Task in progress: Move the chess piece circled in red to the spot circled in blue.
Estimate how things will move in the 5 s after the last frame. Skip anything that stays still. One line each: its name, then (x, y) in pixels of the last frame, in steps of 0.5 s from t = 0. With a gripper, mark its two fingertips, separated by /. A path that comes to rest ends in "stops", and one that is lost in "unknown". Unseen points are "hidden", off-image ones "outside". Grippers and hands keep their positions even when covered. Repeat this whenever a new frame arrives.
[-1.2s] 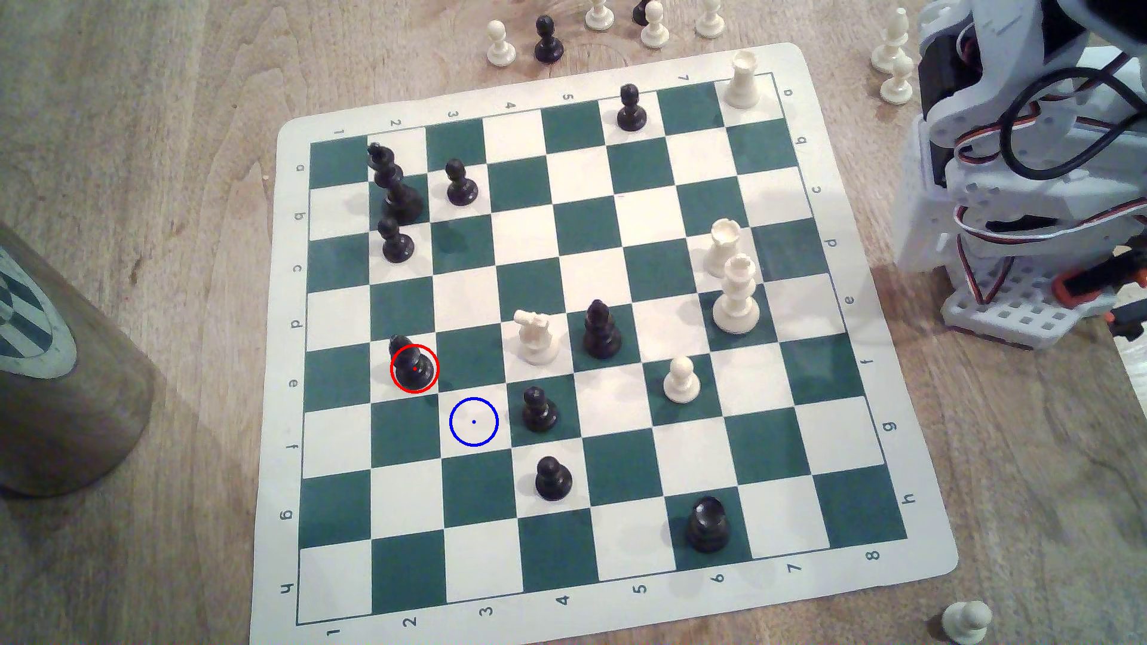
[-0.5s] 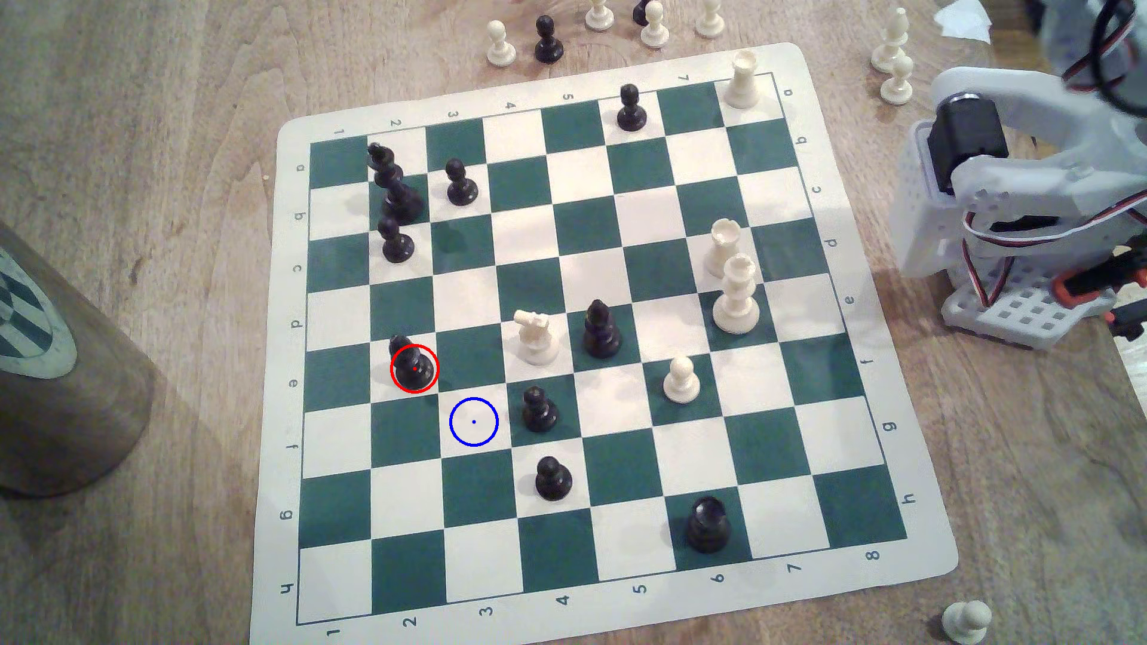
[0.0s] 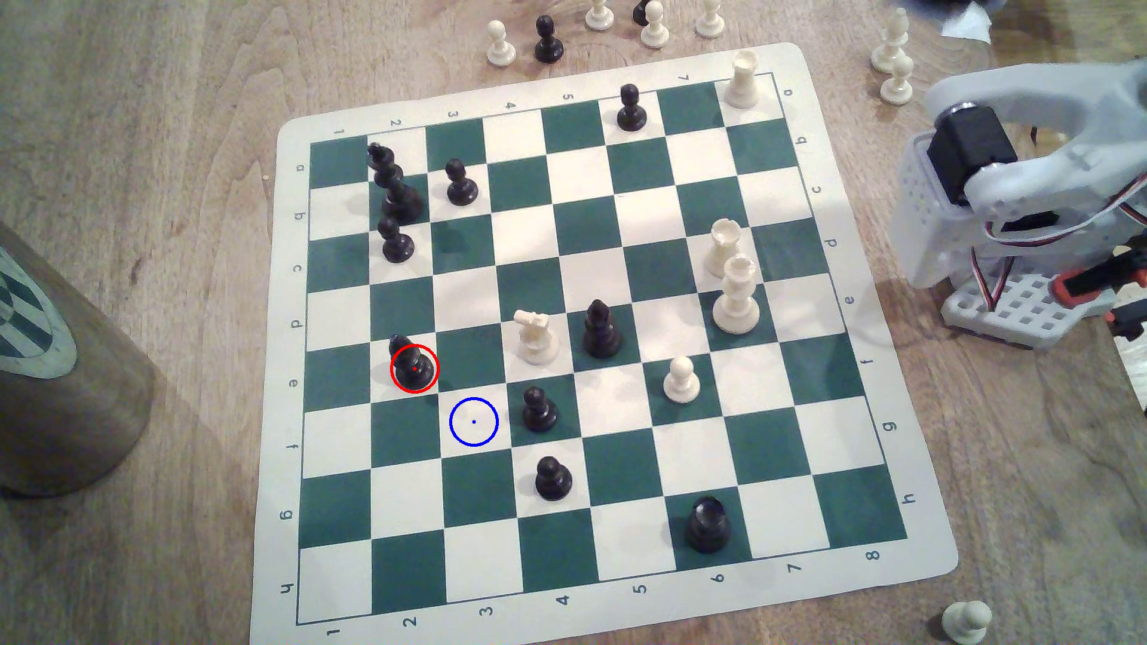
black chess piece: (410, 364) (410, 364) (410, 364) (410, 364) (410, 364) (410, 364) (411, 364) (413, 362) (419, 356) (424, 350) (441, 368)
white robot gripper: outside outside (433, 294)/(453, 272) (402, 341)/(425, 315) (397, 369)/(422, 339) (392, 389)/(419, 355) (391, 387)/(418, 359) (401, 376)/(419, 359) (408, 367)/(427, 352) (415, 358)/(434, 345) (432, 377)/(451, 363)

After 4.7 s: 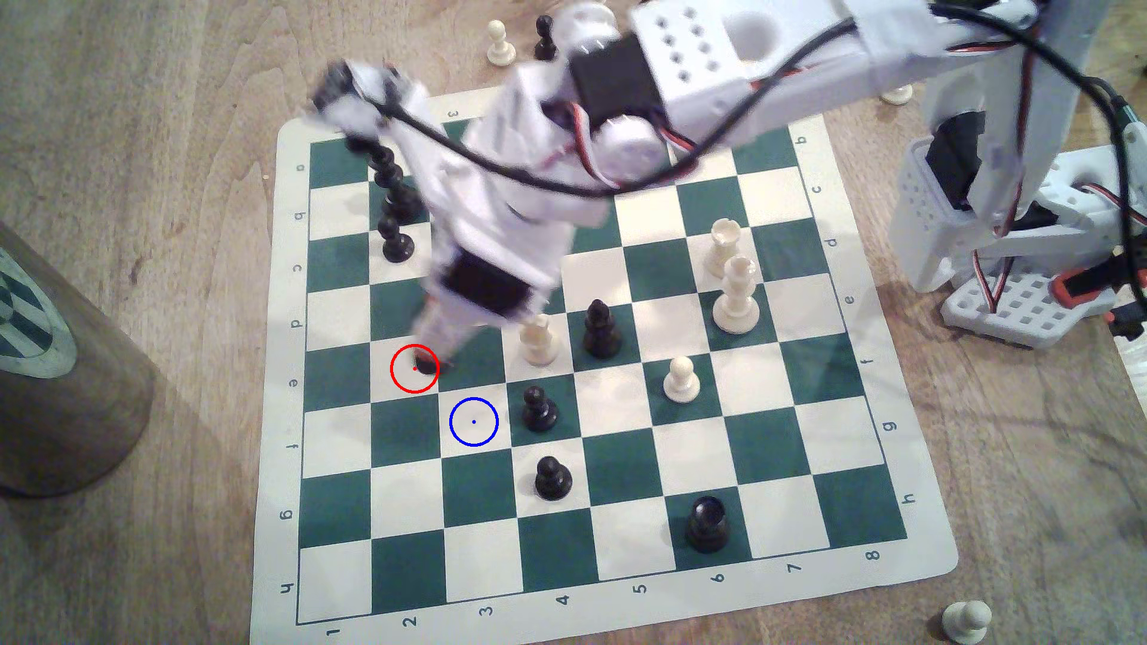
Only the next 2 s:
black chess piece: (427, 348) (451, 382) (475, 416) stops
white robot gripper: (418, 355)/(437, 342) (441, 391)/(460, 376) (464, 428)/(482, 410) (461, 427)/(479, 408) (449, 448)/(477, 405)

